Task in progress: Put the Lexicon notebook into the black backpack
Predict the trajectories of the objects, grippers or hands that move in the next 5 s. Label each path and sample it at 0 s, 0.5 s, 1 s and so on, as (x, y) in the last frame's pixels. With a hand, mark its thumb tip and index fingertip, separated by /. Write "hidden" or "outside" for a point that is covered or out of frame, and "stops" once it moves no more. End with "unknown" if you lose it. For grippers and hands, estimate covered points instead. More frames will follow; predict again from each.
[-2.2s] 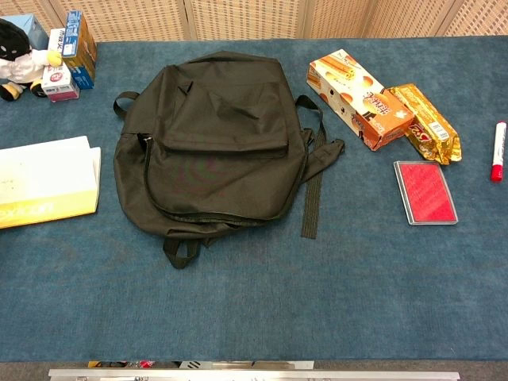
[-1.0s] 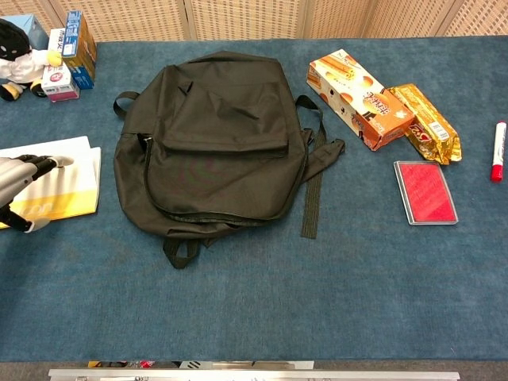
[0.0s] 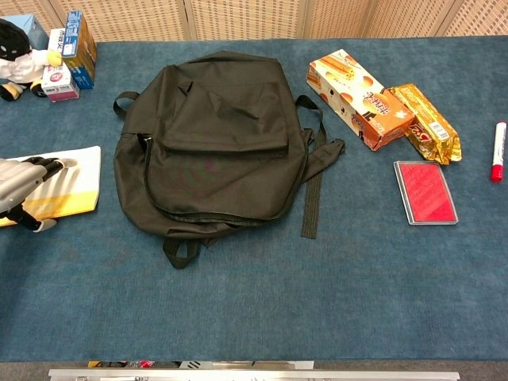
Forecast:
white and yellow Lexicon notebook: (43, 187) (40, 175) (33, 154) (28, 146) (27, 136) (30, 118) (28, 101) (32, 99) (34, 102) (33, 106) (31, 106)
left robot hand: (56, 222)/(69, 164) (52, 205)/(63, 159) (42, 179)/(47, 156) (33, 172)/(31, 160) (36, 160)/(26, 155) (34, 143)/(22, 137) (20, 133)/(7, 127) (18, 138)/(4, 132) (17, 143)/(2, 137) (14, 147)/(0, 141) (14, 148)/(0, 141)
right robot hand: outside outside outside outside outside outside (437, 148)/(419, 53) (334, 186)/(302, 112) (271, 211)/(236, 149) (233, 227)/(200, 171) (233, 201)/(210, 163)

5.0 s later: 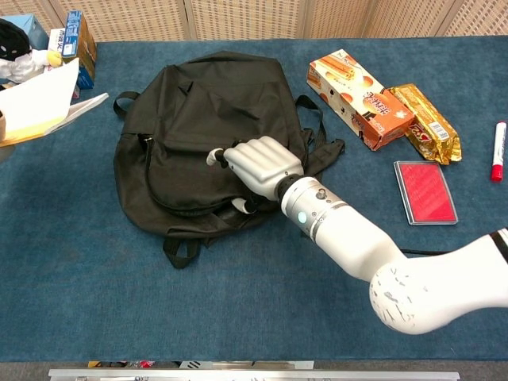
white and yellow Lexicon notebook: (31, 106) (35, 104) (52, 111) (86, 130) (121, 139) (159, 143) (183, 147) (192, 141) (205, 135) (218, 128) (221, 122)
black backpack: (213, 147) (212, 147) (210, 146) (208, 139) (206, 129) (206, 125) (205, 123) (204, 122) (200, 121) stops
left robot hand: (14, 148)/(0, 141) (15, 146)/(1, 139) (26, 151)/(11, 144) (48, 169)/(35, 160) (77, 180)/(66, 170) (113, 183)/(105, 173) (147, 185)/(139, 175) (162, 172)/(154, 163) (179, 164)/(171, 156) (195, 158)/(189, 149) (201, 149)/(196, 140)
right robot hand: (233, 201)/(210, 163) (234, 147)/(219, 134) (233, 96)/(224, 87) (226, 53)/(223, 41) (216, 32)/(215, 19) (212, 25)/(211, 12) (211, 21)/(211, 9) (206, 22)/(206, 8) (198, 18)/(200, 5) (192, 14)/(195, 2) (190, 13)/(193, 2)

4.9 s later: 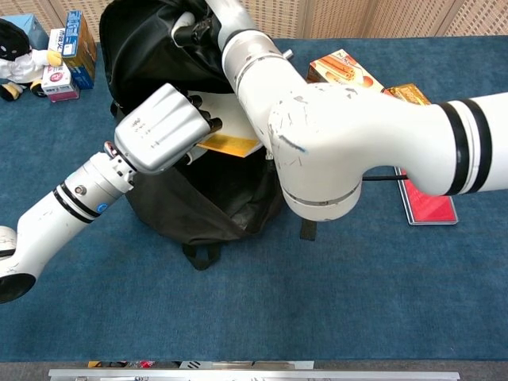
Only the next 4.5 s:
white and yellow Lexicon notebook: (225, 123) (210, 120) (209, 118) (206, 127) (198, 138) (190, 148) (188, 154) stops
black backpack: (200, 120) (200, 121) (198, 121) (199, 121) (202, 122) (202, 126) (200, 133) (202, 155) (204, 160) (205, 160)
left robot hand: (206, 148)/(200, 140) (188, 150)/(184, 139) (191, 148)/(188, 138) (183, 153)/(183, 138) (157, 160)/(163, 132) (121, 160)/(130, 112) (100, 158)/(112, 72) (65, 146)/(73, 44) (49, 140)/(55, 38) (32, 147)/(34, 53)
right robot hand: (190, 13)/(193, 2) (190, 13)/(193, 2) (187, 13)/(191, 1) (191, 9)/(195, 0) (200, 8)/(204, 0) (209, 16)/(213, 3) (211, 29)/(216, 12) (194, 83)/(199, 16) (209, 83)/(209, 3) (330, 69)/(326, 24)

